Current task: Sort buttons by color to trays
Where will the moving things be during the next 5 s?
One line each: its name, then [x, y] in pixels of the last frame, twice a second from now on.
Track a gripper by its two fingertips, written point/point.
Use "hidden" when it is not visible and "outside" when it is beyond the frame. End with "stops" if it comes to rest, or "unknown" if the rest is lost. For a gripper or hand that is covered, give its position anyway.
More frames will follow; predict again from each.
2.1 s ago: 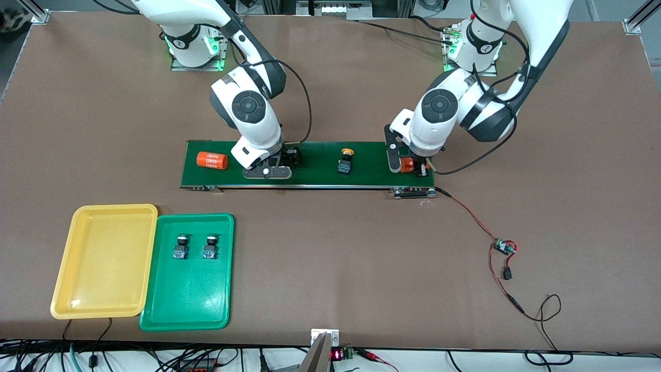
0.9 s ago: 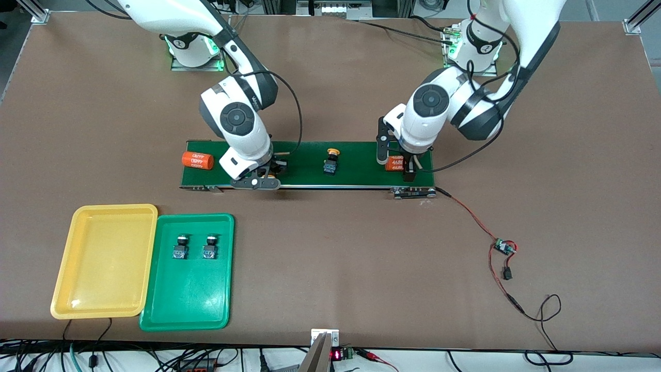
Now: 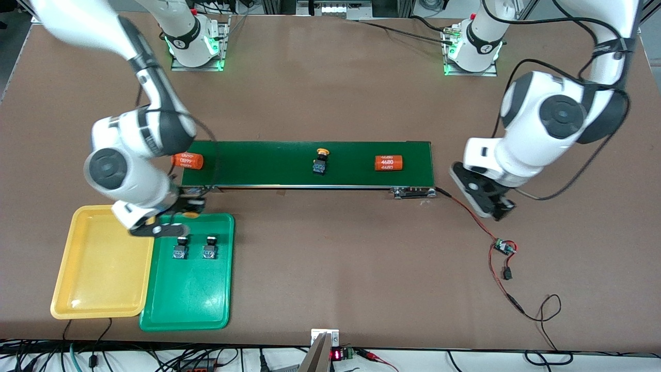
orange cylinder: [187, 160] [179, 160] [169, 157] [163, 155] [162, 155] [162, 155] hidden hidden [162, 155] stops
orange cylinder: [388, 162] [382, 162] [376, 162] [370, 162] [365, 162] [358, 162] [353, 162] [346, 162] [340, 162] [334, 162] [328, 162]
yellow-capped push button: [192, 207] [140, 220] [127, 233] [121, 242] stops
yellow-capped push button: [321, 161] [315, 161] [309, 161] [303, 161] [297, 161] [291, 161] [286, 161] [279, 161] [273, 161] [267, 160] [261, 160]
robot's left gripper: [461, 186]/[482, 214] [509, 188]/[545, 200] [580, 178]/[620, 176] [560, 168]/[599, 165] [566, 166]/[607, 164] [572, 167]/[613, 163] [573, 165]/[613, 161] [574, 164]/[614, 161] [581, 164]/[621, 159] [576, 161]/[616, 156] [571, 159]/[611, 156]
robot's right gripper: [185, 211]/[196, 211] [132, 232]/[143, 231] [109, 246]/[119, 245] [110, 249]/[127, 247] [116, 242]/[141, 239] [134, 213]/[163, 209] [172, 186]/[201, 186] [209, 173]/[236, 174] [227, 163]/[254, 168] [240, 156]/[266, 163] [241, 158]/[267, 160]

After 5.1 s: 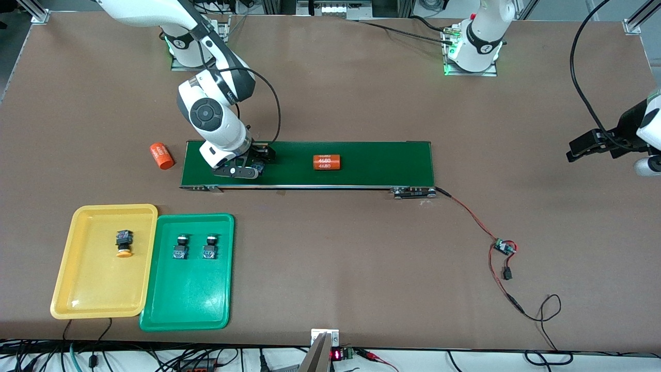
orange cylinder: [326, 162] [320, 162] [313, 162] [307, 162] [301, 162] [294, 162] [288, 162] [282, 162] [275, 162] [269, 161] [262, 161]
yellow-capped push button: [259, 160] [235, 171] [211, 182] [163, 212] [145, 228] [138, 235] stops
robot's right gripper: [241, 158]/[267, 160] [245, 163]/[258, 163] [211, 183]/[224, 182] [155, 216]/[168, 214] [138, 228]/[150, 226] [133, 234]/[145, 232] [123, 235]/[146, 232] [105, 238]/[136, 233] [68, 184]/[106, 178] [56, 126]/[98, 120] [65, 129]/[105, 123]

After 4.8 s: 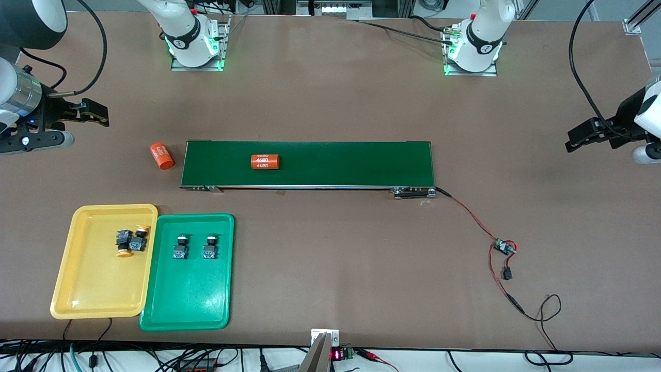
orange cylinder: [264, 161] [259, 161] [253, 161] [247, 161] [241, 161] [234, 161] [228, 161] [223, 161] [217, 161] [211, 161] [205, 161]
robot's right gripper: [65, 128]/[105, 123] [66, 129]/[107, 123] [69, 134]/[109, 127] [76, 139]/[115, 132] [80, 143]/[118, 136] [79, 149]/[118, 141] stops

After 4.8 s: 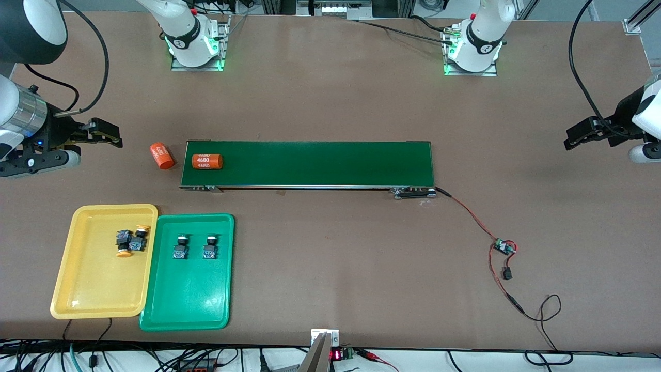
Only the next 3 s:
orange cylinder: [207, 161] [200, 161] [195, 161] [189, 161] [178, 167] [164, 179] [155, 186]

